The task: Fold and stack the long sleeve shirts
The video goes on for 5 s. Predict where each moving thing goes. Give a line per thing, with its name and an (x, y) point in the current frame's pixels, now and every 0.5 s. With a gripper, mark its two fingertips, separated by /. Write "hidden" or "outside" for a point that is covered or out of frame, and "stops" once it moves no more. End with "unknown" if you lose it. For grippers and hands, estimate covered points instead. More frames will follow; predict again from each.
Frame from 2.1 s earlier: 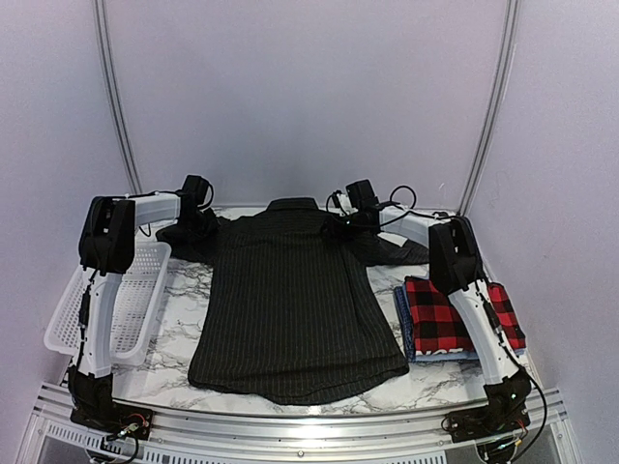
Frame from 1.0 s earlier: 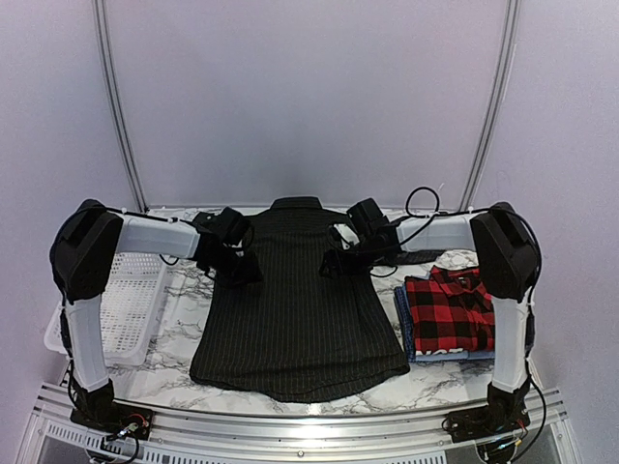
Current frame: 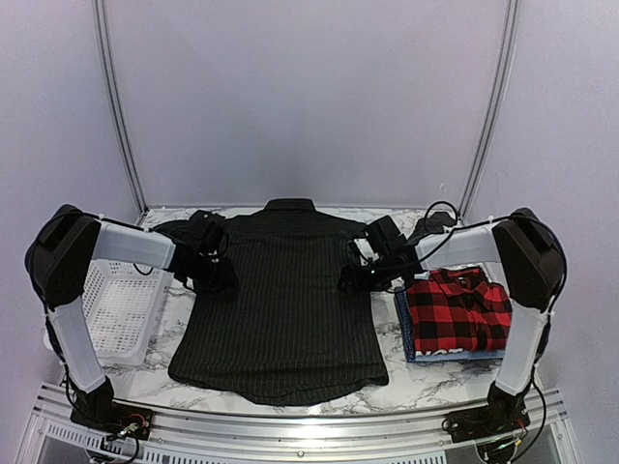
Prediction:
robot's left gripper: (220, 288)/(237, 282) (231, 288)/(248, 283) stops
robot's right gripper: (338, 287)/(361, 285) (314, 292)/(330, 288) (317, 364)/(333, 355) (330, 373)/(346, 361) (312, 392)/(323, 379) (307, 394)/(317, 381) (313, 386)/(314, 384) (303, 389)/(312, 380) (302, 388)/(307, 383) (301, 384)/(302, 384) (301, 397)/(304, 393)

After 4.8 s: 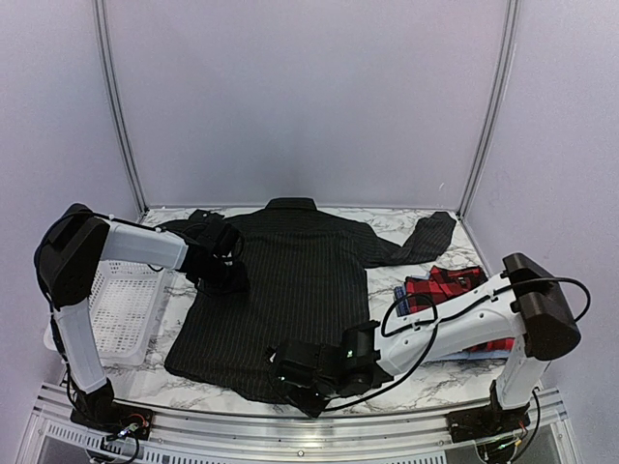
robot's left gripper: (231, 290)/(248, 287) (231, 288)/(250, 285) (241, 268)/(262, 263) (239, 258)/(261, 253) (231, 262)/(253, 257) (228, 262)/(251, 256) (235, 259)/(258, 251) (235, 258)/(257, 247) (238, 271)/(258, 259) (247, 291)/(262, 282) (259, 280)/(259, 280)
robot's right gripper: (301, 393)/(302, 393) (302, 378)/(317, 364) (383, 234)/(403, 234) (404, 212)/(419, 216) (407, 225)/(419, 229) (413, 226)/(415, 227) (396, 214)/(397, 214) (306, 228)/(307, 227) (306, 263)/(318, 254) (310, 257)/(323, 248) (318, 255)/(333, 246)

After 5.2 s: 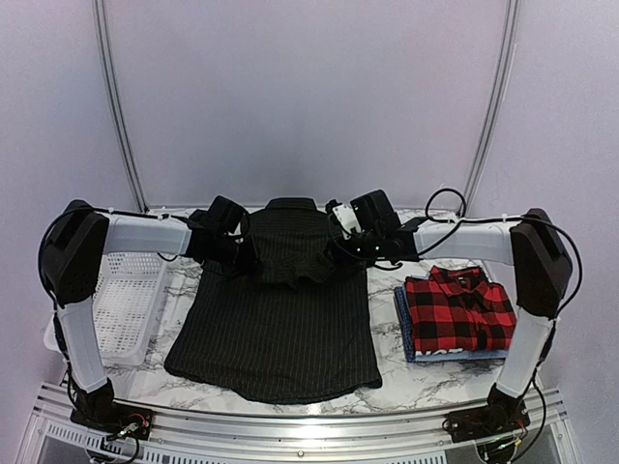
black pinstriped long sleeve shirt: (274, 304) (272, 297) (272, 295) (271, 294) (271, 294) (271, 294) (269, 293) (265, 292) (261, 292) stops
robot's left gripper: (261, 266)/(261, 266) (234, 161)/(234, 161) (216, 148)/(216, 148) (215, 143)/(215, 143) (216, 143)/(216, 143) (219, 146)/(219, 146) (219, 138)/(219, 138) (208, 123)/(208, 123) (196, 128)/(196, 128) (199, 139)/(199, 139) (206, 141)/(206, 141)
robot's right gripper: (327, 253)/(343, 246) (359, 248)/(376, 245) (351, 280)/(368, 276) (363, 346)/(377, 342) (371, 373)/(381, 370) (373, 376)/(379, 375) (371, 373)/(371, 373) (331, 356)/(331, 356) (299, 365)/(299, 365) (297, 369)/(297, 369) (291, 374)/(299, 370)

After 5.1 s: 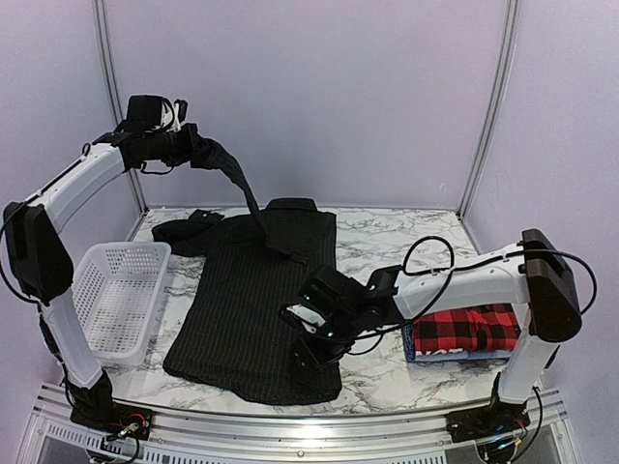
black pinstriped long sleeve shirt: (259, 293) (260, 296) (260, 297) (260, 298) (261, 301) (262, 303) stops
robot's left gripper: (209, 145)/(209, 145) (226, 173)/(226, 173) (227, 174)/(227, 174) (228, 174)/(228, 174) (235, 176)/(235, 176) (275, 241)/(275, 241) (296, 307)/(296, 307) (300, 322)/(311, 327) (301, 325)/(315, 333) (305, 361)/(320, 369) (316, 357)/(323, 359)
robot's right gripper: (290, 372)/(303, 366) (317, 321)/(331, 318) (331, 382)/(345, 375) (333, 386)/(334, 386) (339, 394)/(348, 390) (347, 304)/(363, 302) (347, 278)/(361, 278) (345, 280)/(360, 279) (349, 297)/(363, 296) stops

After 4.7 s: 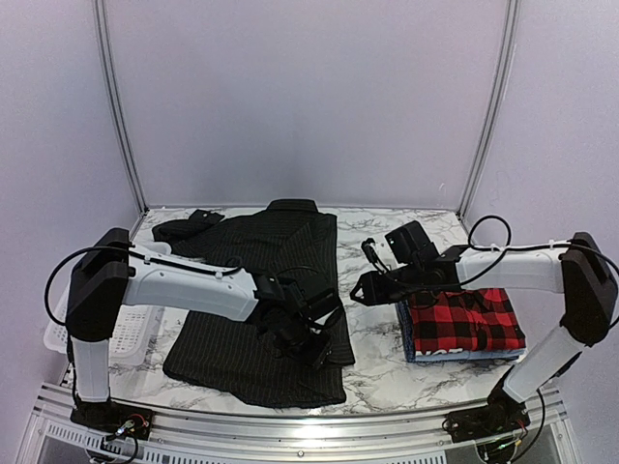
black pinstriped long sleeve shirt: (264, 306) (263, 306) (263, 306) (263, 306) (263, 306) (263, 306) (263, 306) (263, 306) (272, 306) (284, 305) (296, 305)
robot's left gripper: (310, 358)/(326, 365) (320, 358)/(320, 358) (302, 366)/(302, 366) (291, 366)/(310, 373) (297, 348)/(304, 350) (291, 379)/(294, 380) (287, 345)/(294, 346) (253, 346)/(259, 347) (251, 349)/(256, 350) (253, 358)/(258, 359) (298, 365)/(302, 366)
robot's right gripper: (351, 296)/(365, 295) (353, 298)/(366, 296) (353, 296)/(367, 295) (348, 285)/(362, 283) (331, 282)/(344, 281) (327, 281)/(341, 280) (337, 252)/(351, 254) (329, 240)/(340, 243) (332, 233)/(341, 236) (333, 233)/(333, 233) (349, 231)/(350, 231)

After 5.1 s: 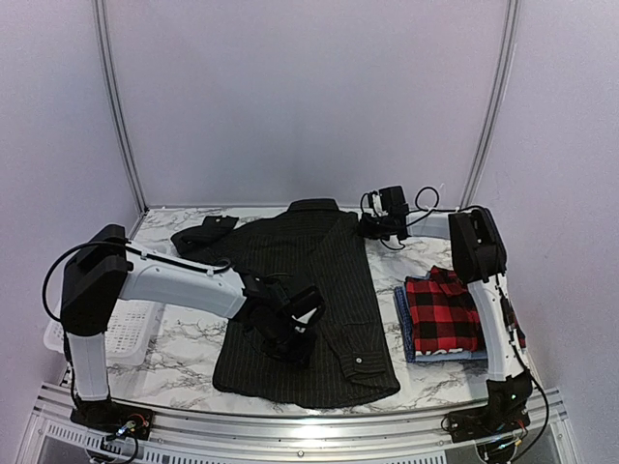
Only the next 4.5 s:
black pinstriped long sleeve shirt: (300, 304) (305, 303) (309, 301) (309, 301) (309, 301) (310, 300) (312, 301) stops
robot's left gripper: (303, 365)/(308, 366) (290, 317)/(300, 318) (225, 218)/(241, 214) (212, 230)/(228, 217) (216, 238)/(225, 224) (226, 234)/(226, 234) (261, 201)/(261, 201) (276, 252)/(276, 252) (274, 245)/(274, 245) (274, 240)/(274, 240)
robot's right gripper: (361, 230)/(361, 230) (369, 226)/(379, 228) (362, 199)/(379, 202) (366, 190)/(389, 193) (370, 191)/(395, 193) (370, 204)/(390, 205) (351, 223)/(371, 220) (318, 256)/(339, 245) (297, 285)/(317, 267) (294, 284)/(313, 266)

